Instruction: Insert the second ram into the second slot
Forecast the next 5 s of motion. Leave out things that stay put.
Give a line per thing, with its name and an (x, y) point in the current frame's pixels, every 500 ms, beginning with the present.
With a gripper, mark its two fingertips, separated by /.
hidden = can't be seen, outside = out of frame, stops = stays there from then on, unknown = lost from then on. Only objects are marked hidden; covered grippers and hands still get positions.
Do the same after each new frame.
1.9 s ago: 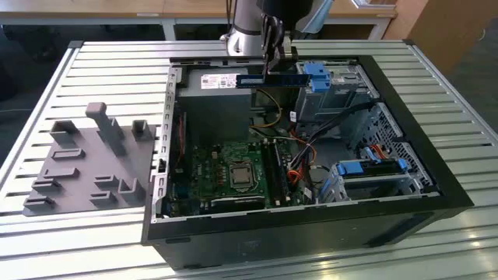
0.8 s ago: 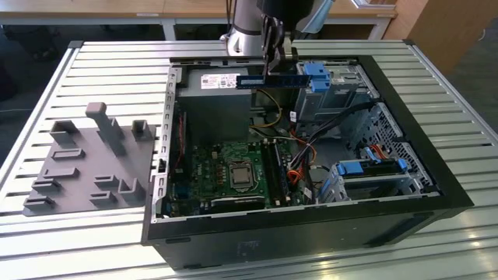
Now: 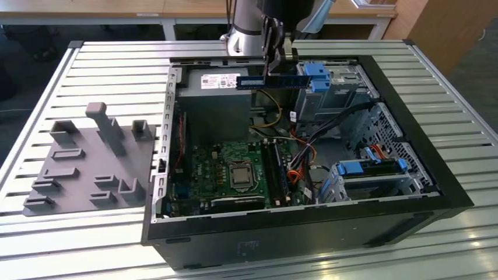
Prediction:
blue RAM stick: (273, 82) (273, 83) (274, 84) (274, 85) (274, 85) (274, 86) (275, 88) (276, 91) (277, 93) (277, 96) (278, 99)
gripper: (270, 82)/(270, 84) (270, 82)/(271, 84) (270, 83)/(271, 84) (271, 84)/(271, 86) (271, 85)/(271, 86) (271, 86)/(271, 87) (272, 88)/(272, 90) (272, 91)/(273, 92) (273, 93)/(273, 95) (273, 96)/(274, 98) (274, 99)/(275, 101)

